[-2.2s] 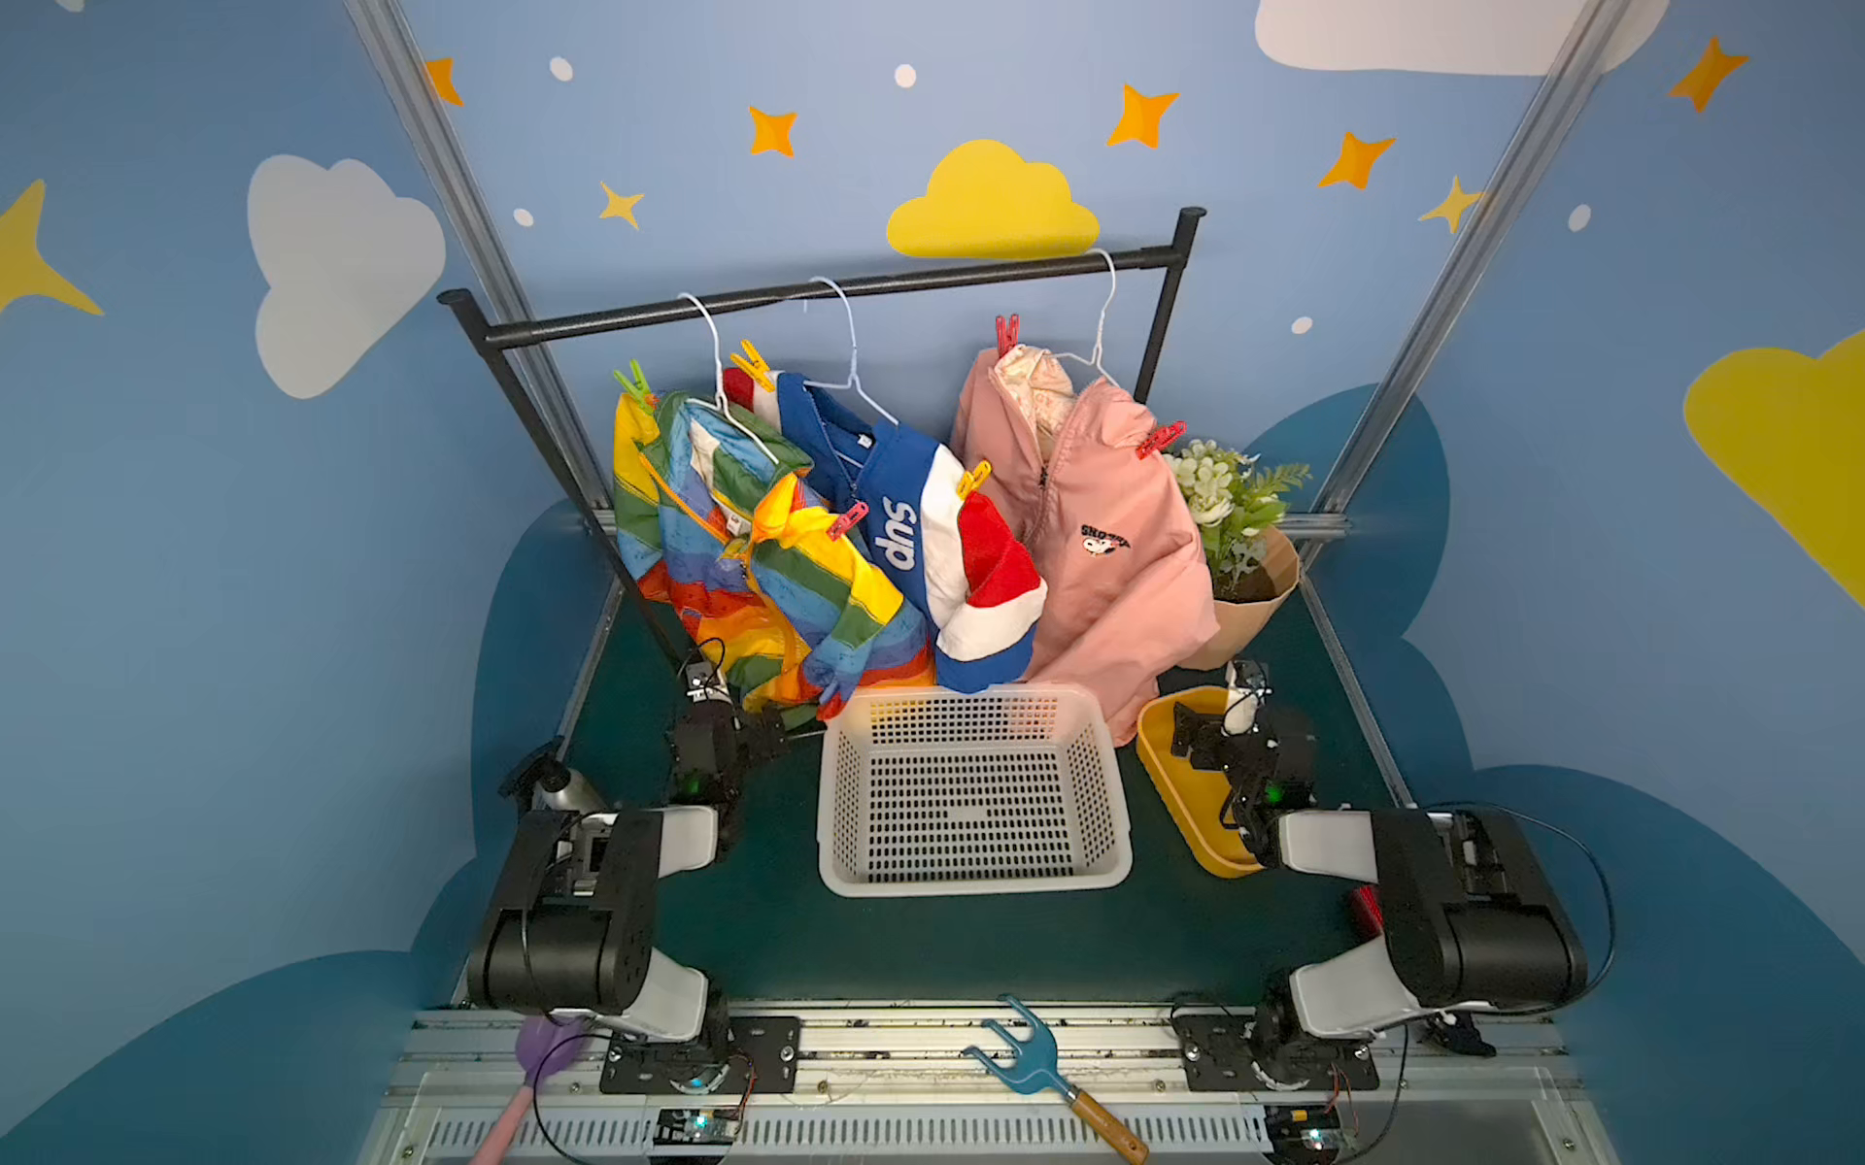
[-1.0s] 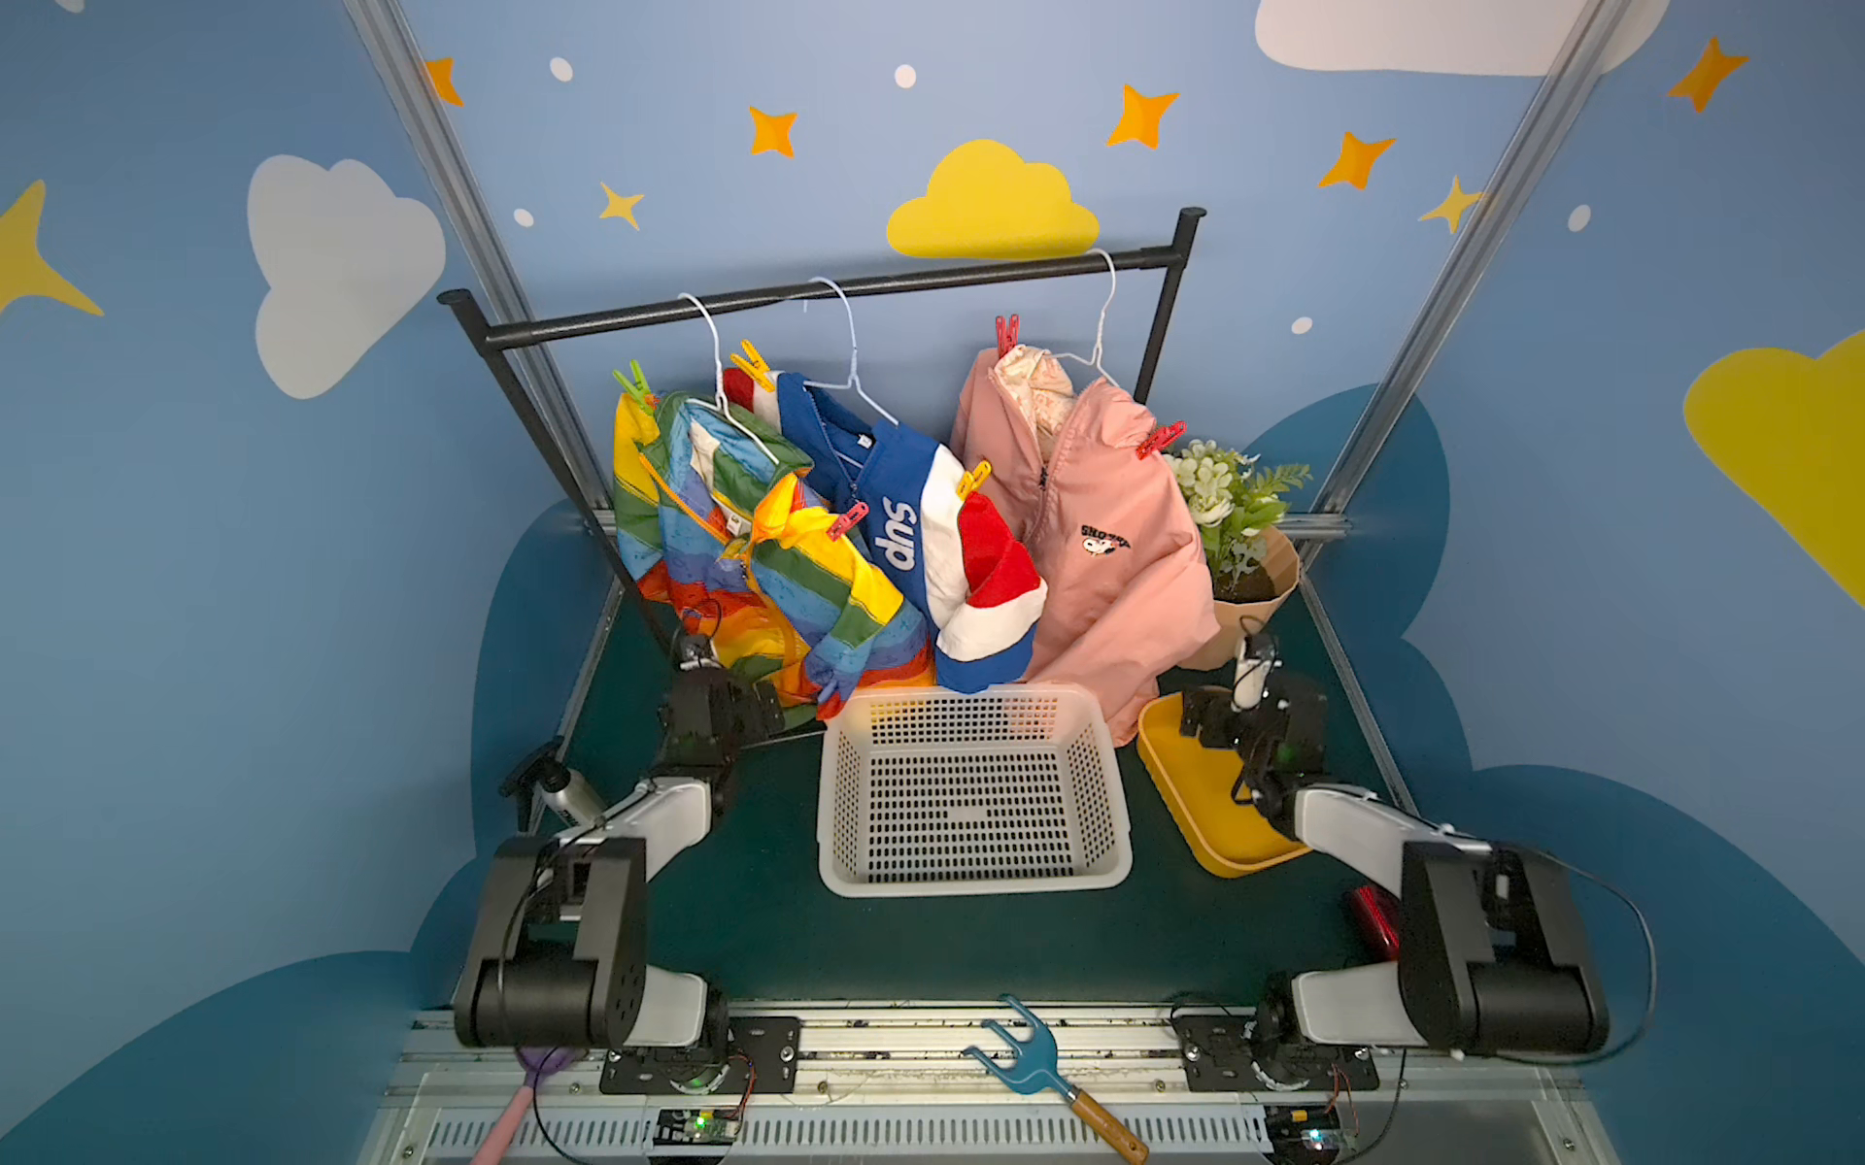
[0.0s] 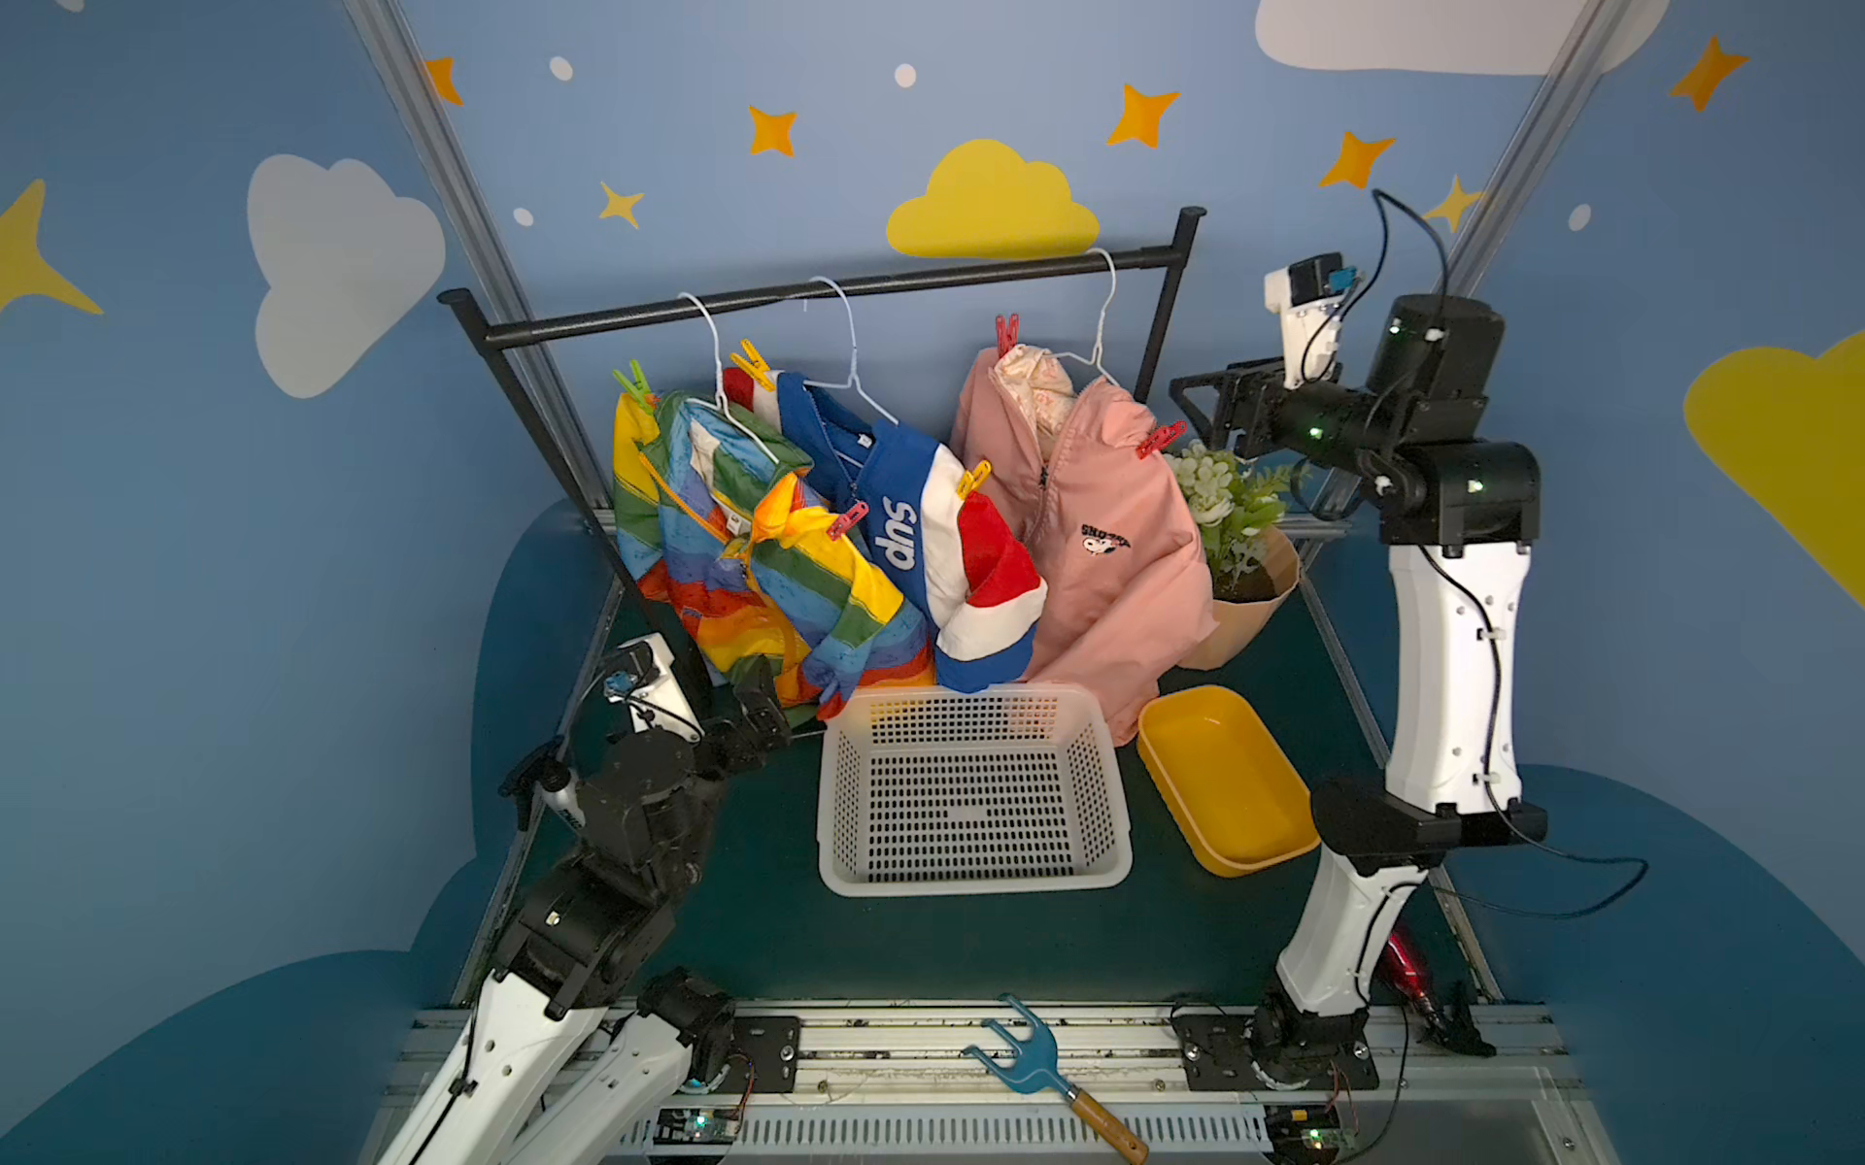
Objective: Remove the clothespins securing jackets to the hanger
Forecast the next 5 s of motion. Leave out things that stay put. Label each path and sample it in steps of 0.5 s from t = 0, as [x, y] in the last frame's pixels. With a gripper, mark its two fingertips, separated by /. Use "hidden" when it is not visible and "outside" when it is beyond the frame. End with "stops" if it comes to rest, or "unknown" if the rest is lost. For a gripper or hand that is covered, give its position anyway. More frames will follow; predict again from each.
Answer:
robot's left gripper: [679, 685]/[767, 663] [821, 715]/[904, 720] [902, 719]/[979, 734] [1010, 660]/[1086, 681] [1105, 569]/[1185, 590] [1139, 566]/[1195, 586] [1158, 578]/[1176, 585] [1154, 609]/[1155, 610] stops
robot's right gripper: [1175, 385]/[1226, 373] [1141, 380]/[1188, 367] [1161, 365]/[1205, 354] [1195, 391]/[1227, 395] [1203, 381]/[1227, 387] [1193, 357]/[1221, 356] [1149, 394]/[1185, 391] [1147, 395]/[1194, 389] [1153, 409]/[1192, 404] [1137, 419]/[1172, 413] [1120, 427]/[1154, 418]

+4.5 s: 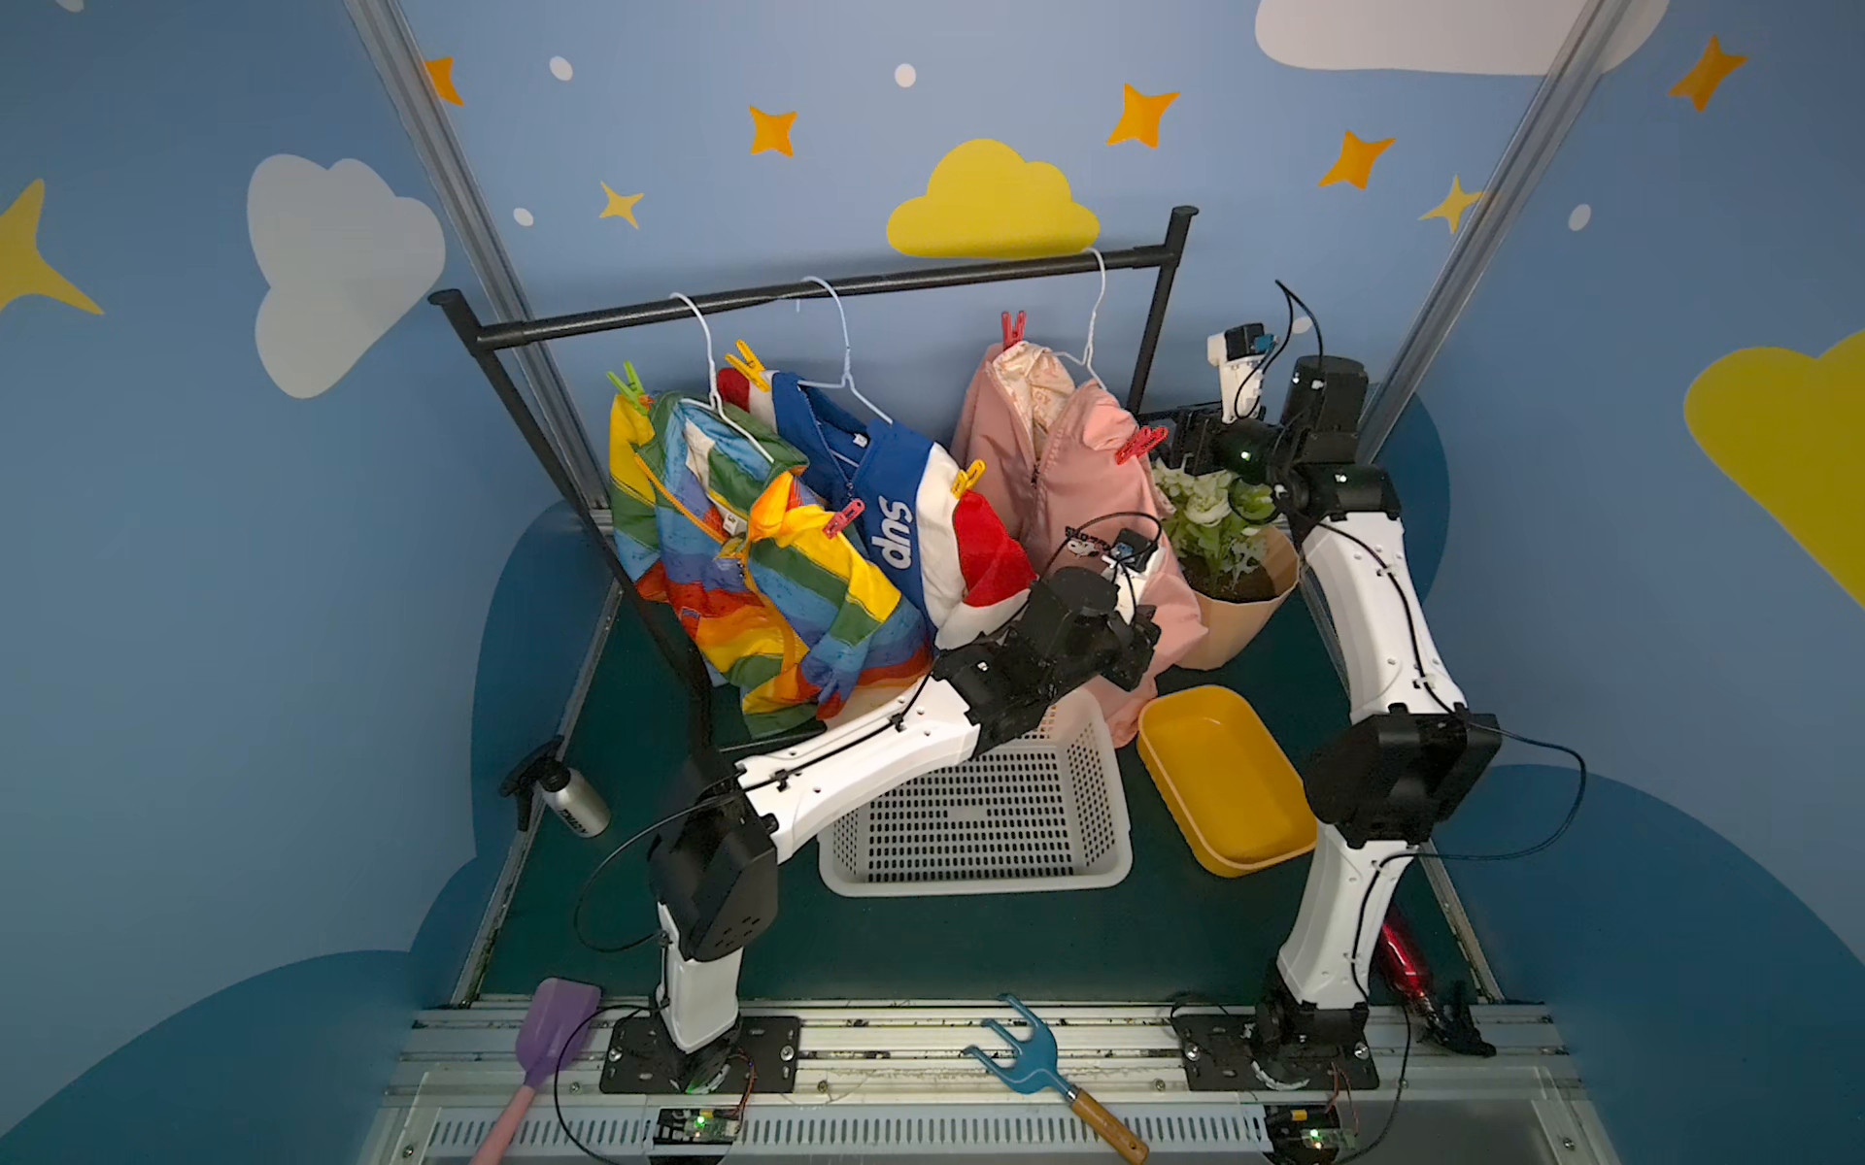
pink jacket: [1084, 533] [1084, 532] [1084, 531] [1083, 537] [1082, 553] [1084, 565] stops
white wire hanger: [1081, 367] [1086, 366] [1090, 365] [1088, 368] [1080, 382] [1089, 409] stops
red clothespin: [1142, 443] [1140, 444] [1138, 445] [1134, 449] [1130, 465] [1140, 500] [1142, 505] [1142, 506] [1145, 504] stops
robot's left gripper: [1149, 608]/[1151, 609] [1145, 610]/[1147, 611] [1142, 611]/[1144, 612] [1134, 607]/[1136, 608] [1125, 604]/[1128, 606] [1125, 613]/[1128, 615] [1111, 620]/[1136, 634] [1079, 609]/[1128, 637] [1040, 629]/[1096, 662] [963, 651]/[1024, 680] [821, 701]/[887, 708]
robot's right gripper: [1137, 419]/[1172, 413] [1120, 427]/[1154, 418] [1120, 412]/[1142, 406] [1119, 422]/[1126, 418] [1117, 441]/[1125, 437] [1134, 445]/[1184, 435] [1186, 422]/[1244, 413] [1108, 430]/[1157, 418] [1083, 421]/[1120, 411] [1086, 410]/[1094, 408] [1086, 408]/[1088, 408]

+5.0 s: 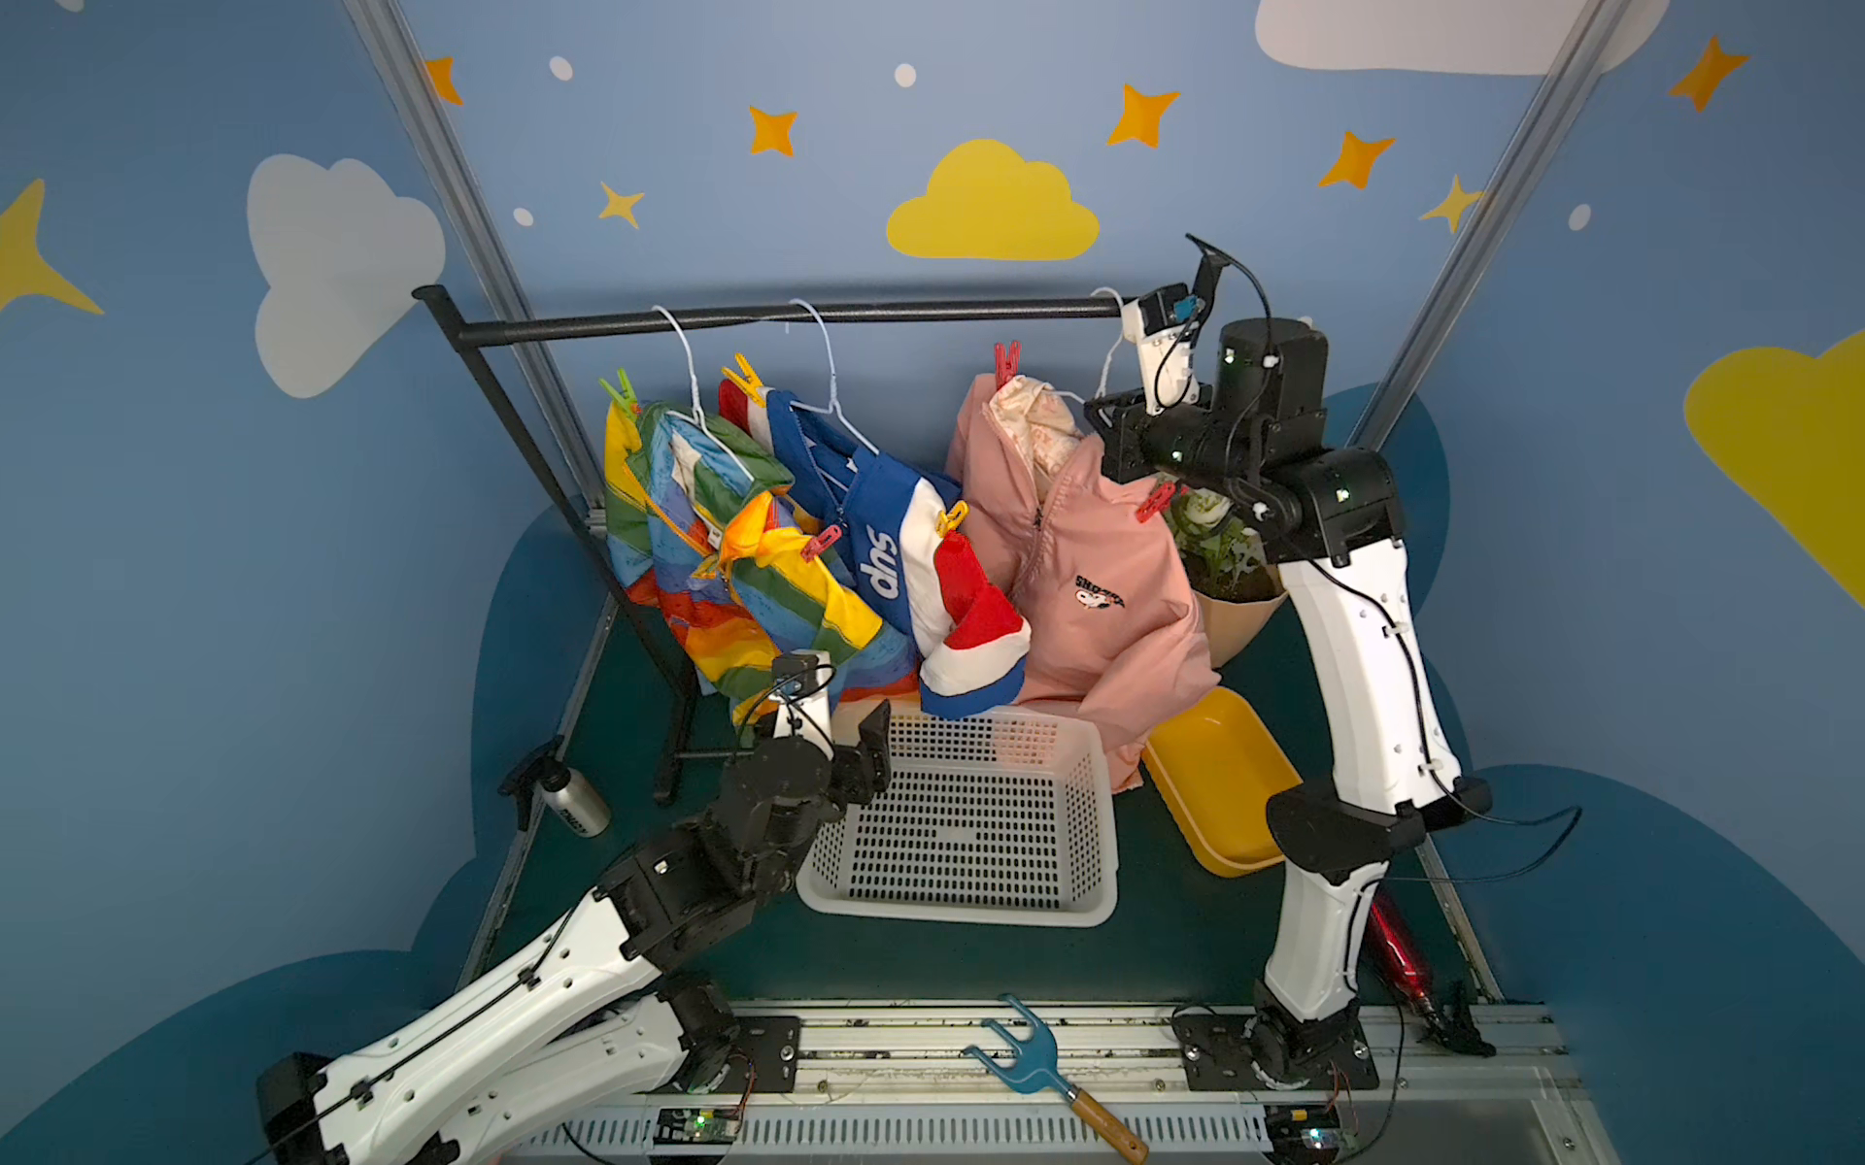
pink jacket: [1084, 580] [1106, 565] [1141, 579] [1195, 635] [1189, 657] [1183, 679] [1197, 680] [1224, 667] [1203, 689] [1157, 731] [1062, 722]
white wire hanger: [1087, 405] [1134, 390] [1184, 394] [1239, 425] [1228, 465] [1217, 505] [1276, 513] [1383, 498] [1410, 517] [1286, 546] [1087, 538]
red clothespin: [1005, 361] [1031, 325] [1059, 319] [1093, 358] [1078, 393] [1064, 429] [1083, 409] [1125, 352] [1099, 362] [985, 439] [860, 481]
red clothespin: [1157, 501] [1215, 514] [1280, 536] [1355, 574] [1350, 610] [1345, 647] [1393, 670] [1475, 684] [1484, 697] [1401, 690] [1260, 640]
black clothes rack: [839, 486] [839, 490] [851, 499] [880, 516] stops
white plastic basket: [959, 815] [959, 817] [957, 830] [953, 859] stops
blue, red and white jacket: [895, 550] [897, 552] [899, 563] [903, 588] [903, 588] [903, 588] [901, 588] [898, 588] [887, 590] [877, 593] [867, 594]
robot's left gripper: [821, 701]/[887, 708] [746, 758]/[810, 745] [775, 779]/[831, 768] [802, 794]/[849, 785] [802, 794]/[848, 783] [806, 788]/[852, 777] [806, 796]/[852, 785] [792, 805]/[840, 791] [791, 807]/[839, 792] [769, 799]/[817, 781] [759, 787]/[810, 768]
robot's right gripper: [1086, 408]/[1088, 408] [1122, 384]/[1123, 383] [1193, 402]/[1194, 401] [1254, 419]/[1256, 419] [1212, 462]/[1214, 461] [1196, 511]/[1197, 510] [1315, 476]/[1317, 475] [1380, 493]/[1382, 491] [1495, 516]/[1496, 513] [1286, 531]/[1286, 528] [1102, 512]/[1102, 510]

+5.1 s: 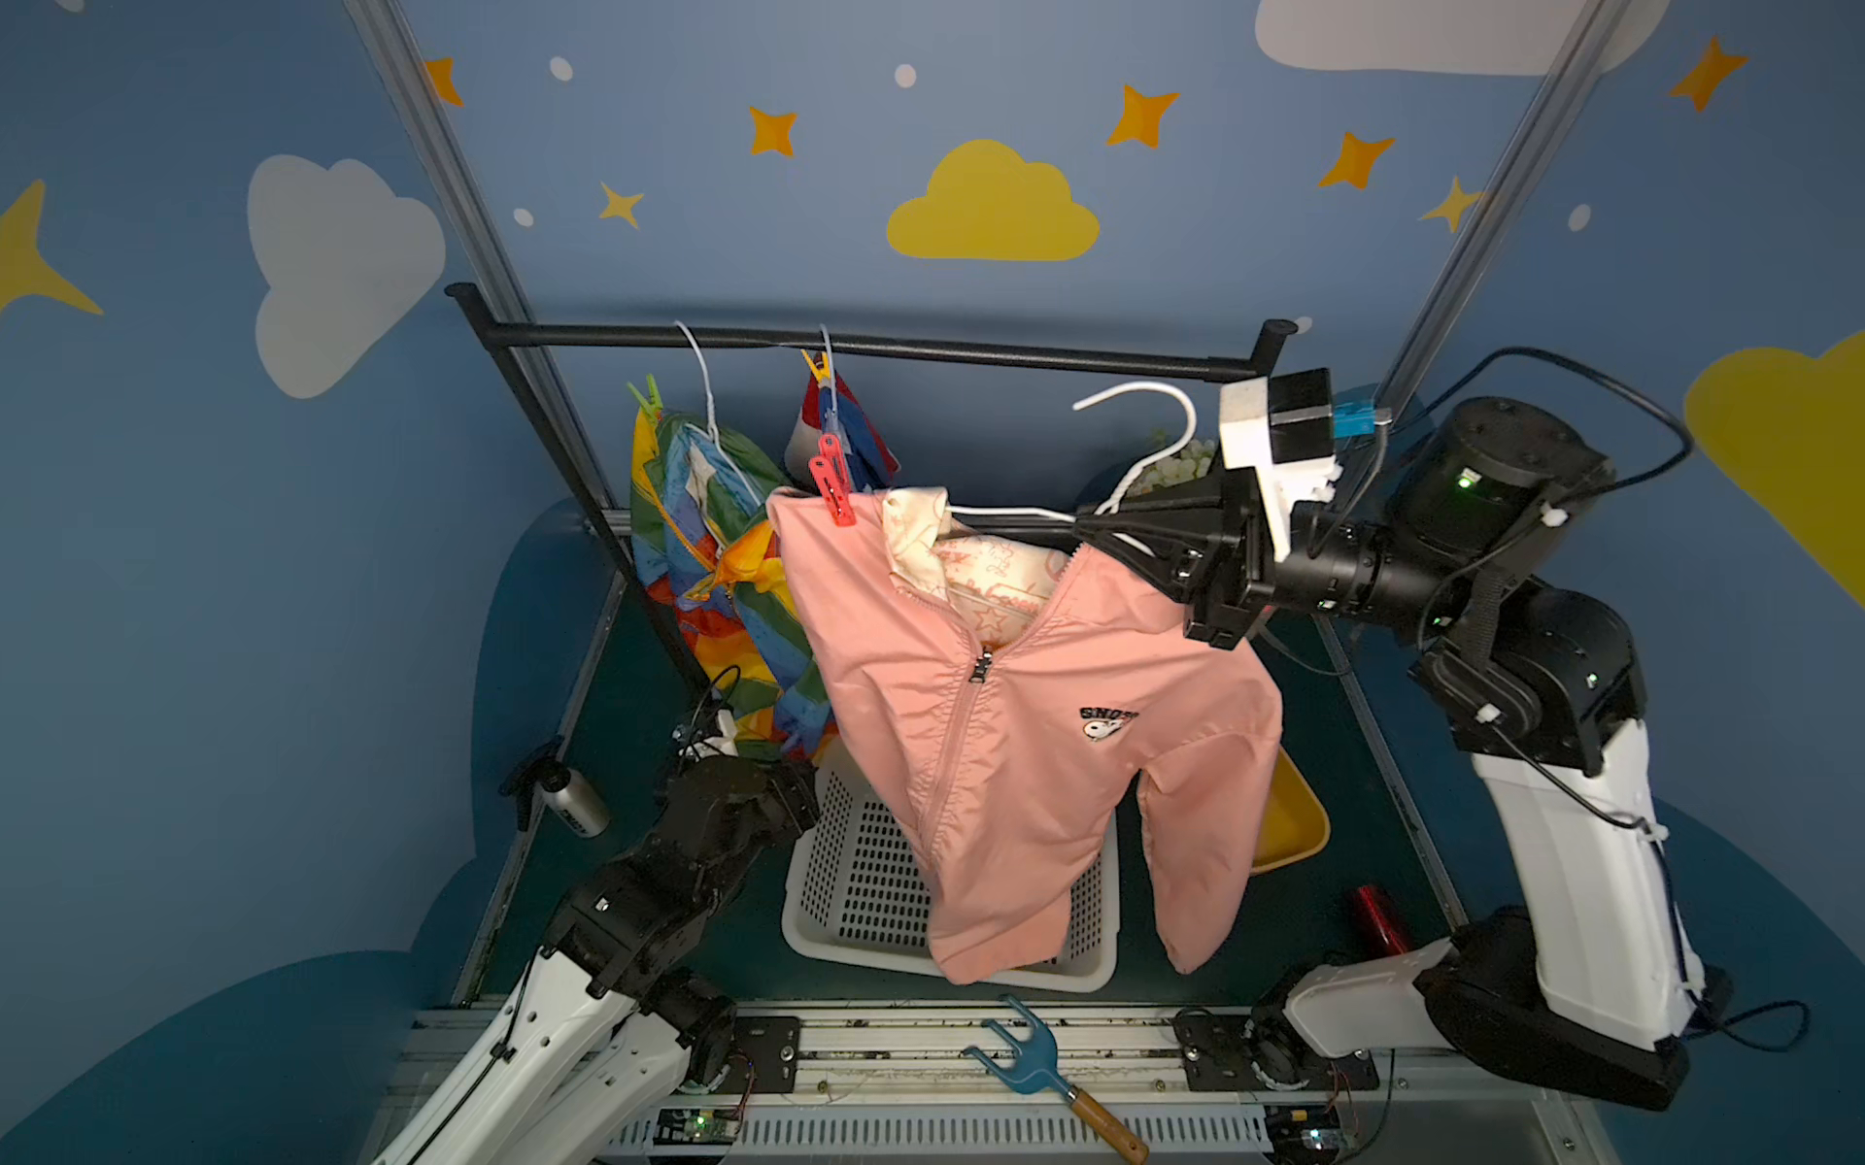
pink jacket: [1035, 714] [1042, 738] [1049, 763] [1055, 682] [1101, 652] [1072, 708] [1043, 764] [1035, 786] [1060, 761] [1087, 761] [1064, 766]
white wire hanger: [1040, 530] [1154, 524] [1268, 518] [1157, 466] [1233, 460] [1143, 525] [1053, 590] [1030, 633] [1033, 603] stops
red clothespin: [833, 481] [887, 475] [941, 469] [906, 414] [965, 376] [905, 475] [845, 574] [836, 624] [839, 595] stops
red clothespin: [1224, 623] [1317, 617] [1410, 612] [1311, 582] [1364, 588] [1297, 628] [1231, 668] [1211, 697] [1219, 669] stops
robot's left gripper: [757, 789]/[811, 769] [683, 739]/[768, 716] [694, 572]/[795, 588] [804, 629]/[872, 670] [888, 608]/[948, 665] [898, 656]/[938, 687] [877, 730]/[896, 739] [806, 770]/[859, 784] [917, 785]/[993, 843] [1076, 849]/[1165, 926] [931, 844]/[1014, 887]
robot's right gripper: [1077, 522]/[1078, 520] [1151, 572]/[1151, 569] [1287, 498]/[1287, 495] [1196, 453]/[1196, 451] [1263, 447]/[1263, 445] [1210, 503]/[1210, 501] [1075, 583]/[1074, 581] [1052, 638]/[1052, 637] [1060, 585]/[1060, 584] stops

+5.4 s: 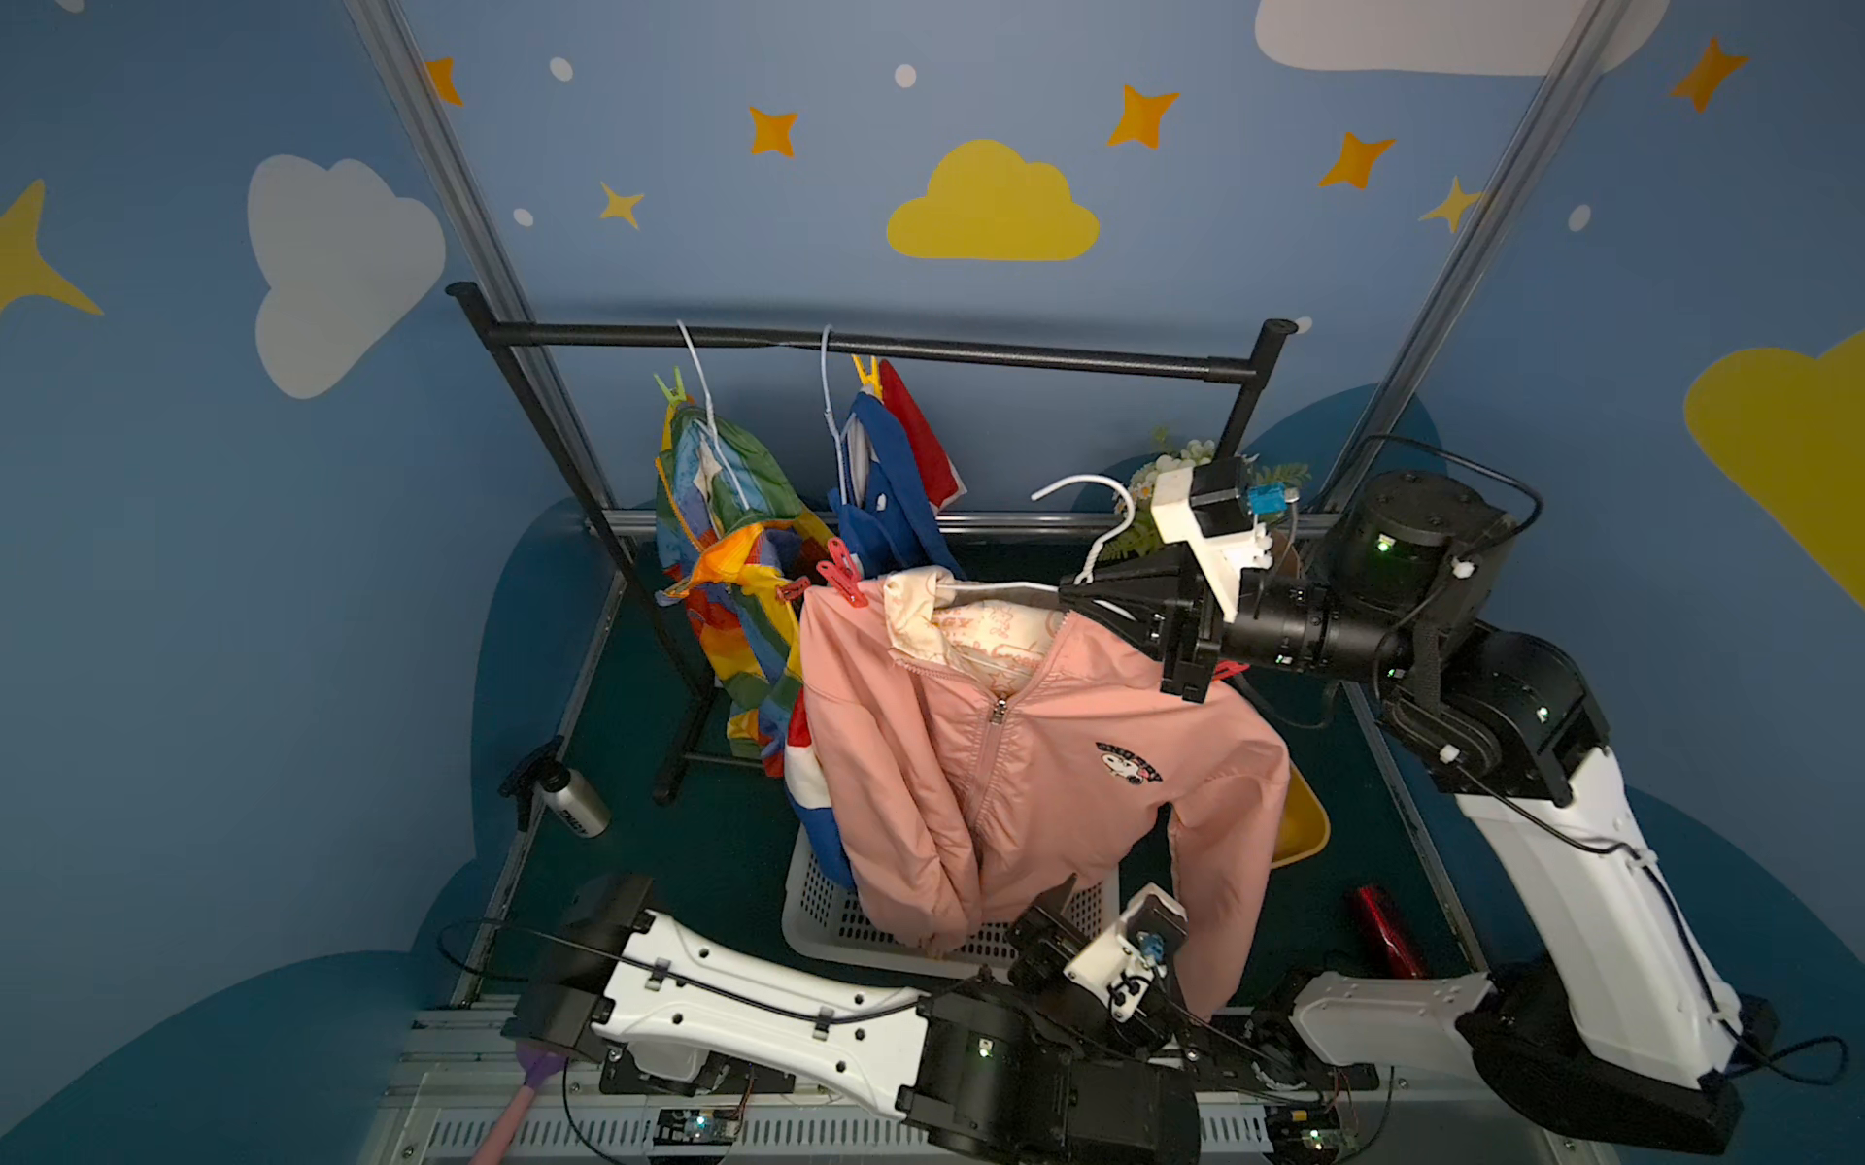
pink jacket: [1037, 769] [1037, 752] [1038, 743] [1026, 737] [990, 742] [973, 770] [983, 800] [999, 825] stops
white wire hanger: [1040, 594] [1042, 582] [1051, 578] [1047, 572] [1013, 599] [995, 663] [1002, 716] [1021, 750] [1021, 758] [1023, 763] [1037, 750]
red clothespin: [842, 571] [843, 558] [849, 551] [846, 546] [820, 576] [818, 646] [843, 704] [873, 740] [880, 749] [882, 756] [895, 743]
red clothespin: [1227, 670] [1229, 664] [1237, 666] [1234, 661] [1193, 679] [1164, 728] [1159, 771] [1167, 799] [1164, 807] [1166, 813] [1177, 799]
robot's left gripper: [1074, 877]/[1158, 947] [1165, 882]/[1246, 960] [1201, 869]/[1221, 885] [1116, 849]/[1116, 849] [1006, 820]/[1007, 820] [1010, 790]/[1010, 790] [1002, 836]/[1052, 889] [857, 784]/[930, 825] [760, 752]/[844, 790] [763, 745]/[854, 781] [800, 715]/[877, 734]
robot's right gripper: [1061, 589]/[1062, 588] [1069, 571]/[1069, 570] [1073, 575]/[1074, 573] [1077, 565]/[1077, 564] [1016, 613]/[1016, 611] [1020, 652]/[1021, 650] [1014, 734]/[1014, 733] [1041, 743]/[1041, 741] [1026, 763]/[1026, 762] [1035, 759]/[1036, 758] [1047, 751]/[1048, 750]

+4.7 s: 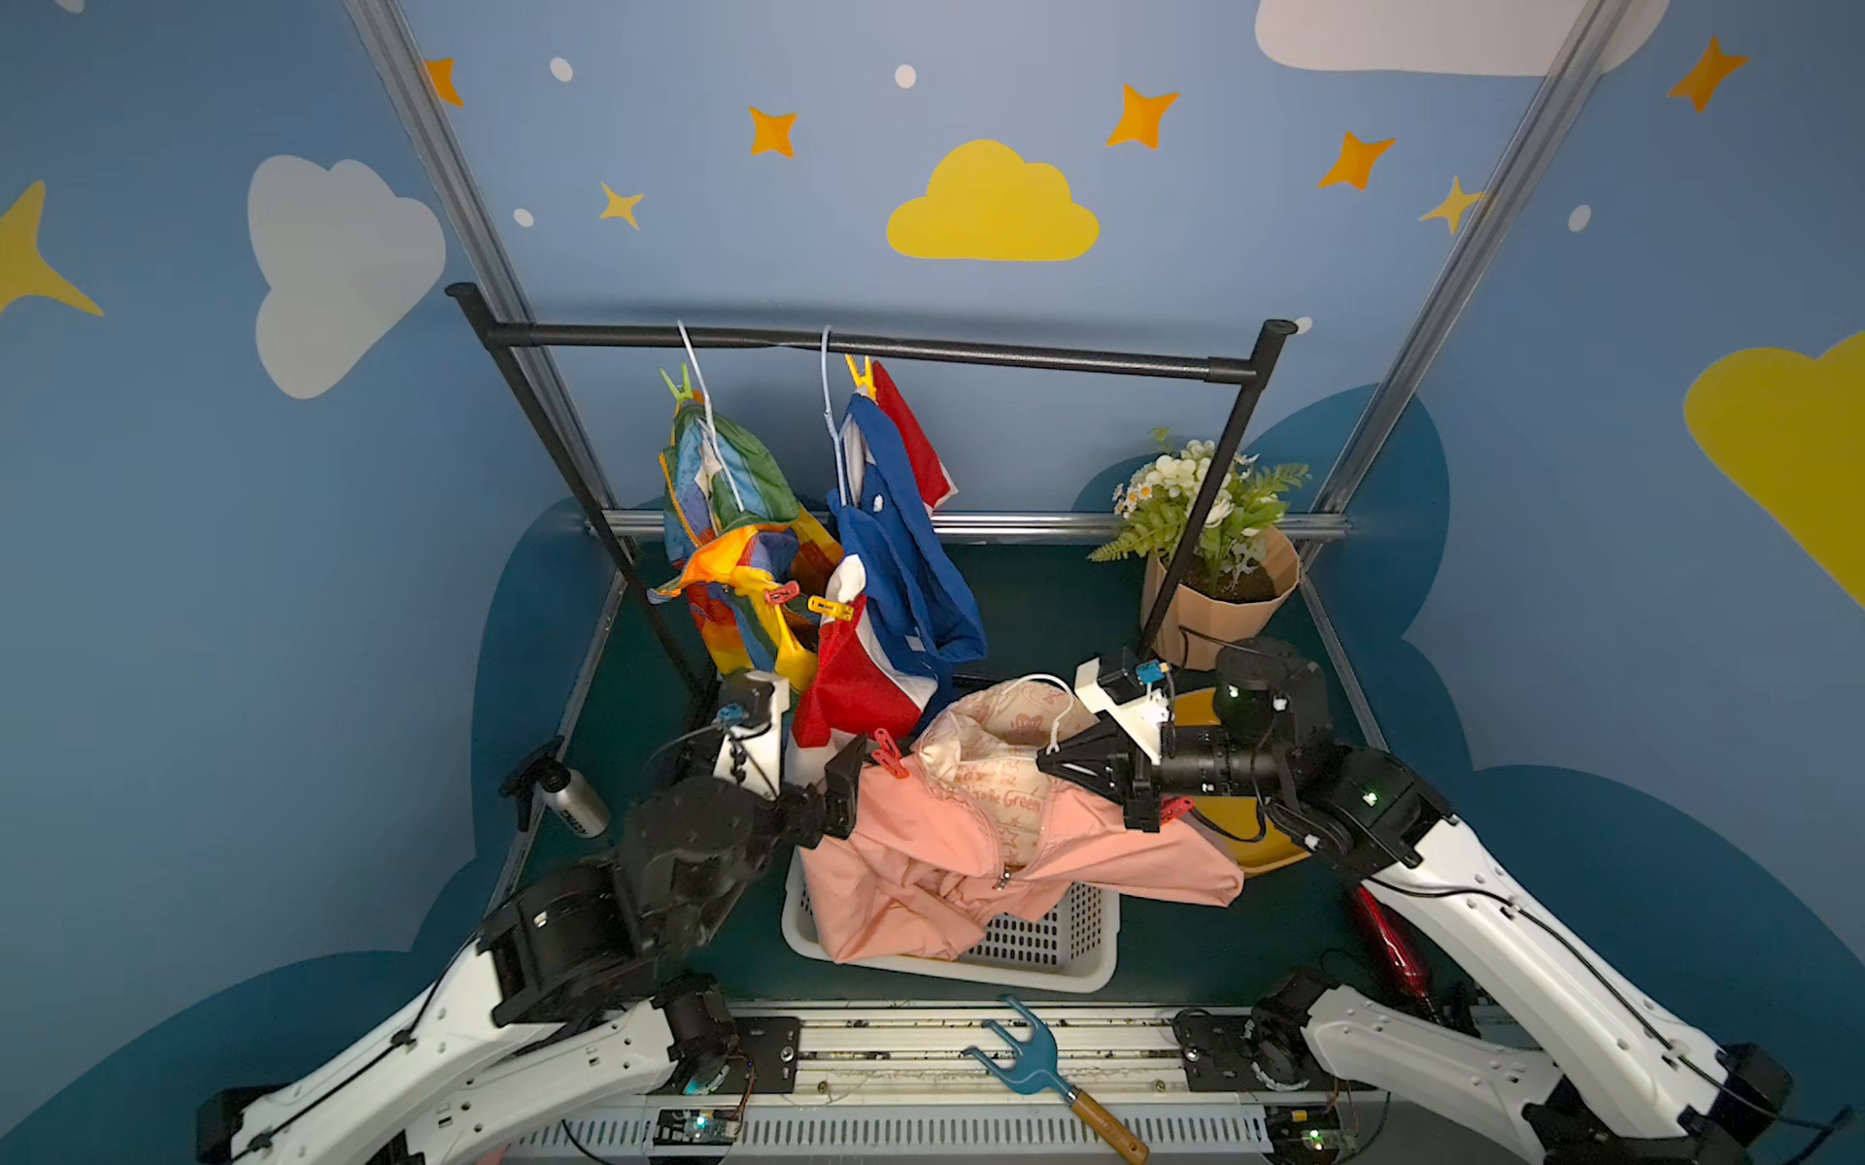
white wire hanger: [1029, 763] [1045, 739] [1057, 723] [1064, 716] [1067, 711] [1063, 714] [1062, 718] stops
red clothespin: [886, 754] [902, 732] [915, 716] [921, 708] [924, 705] [920, 705] [919, 708] [921, 708] [921, 711] [921, 716] [919, 727]
red clothespin: [1171, 813] [1182, 787] [1191, 770] [1196, 766] [1201, 763] [1197, 767] stops
robot's left gripper: [775, 715]/[864, 740] [821, 715]/[887, 735] [872, 689]/[906, 712] [888, 680]/[914, 708] [835, 675]/[883, 714] [855, 717]/[895, 763] [901, 702]/[949, 742] [914, 687]/[950, 723] [925, 699]/[948, 730] stops
robot's right gripper: [1040, 761]/[1040, 759] [1058, 731]/[1058, 730] [1068, 725]/[1068, 723] [1073, 716]/[1073, 715] [1075, 713]/[1075, 713] [1072, 715]/[1072, 714] [1073, 720]/[1073, 719] stops

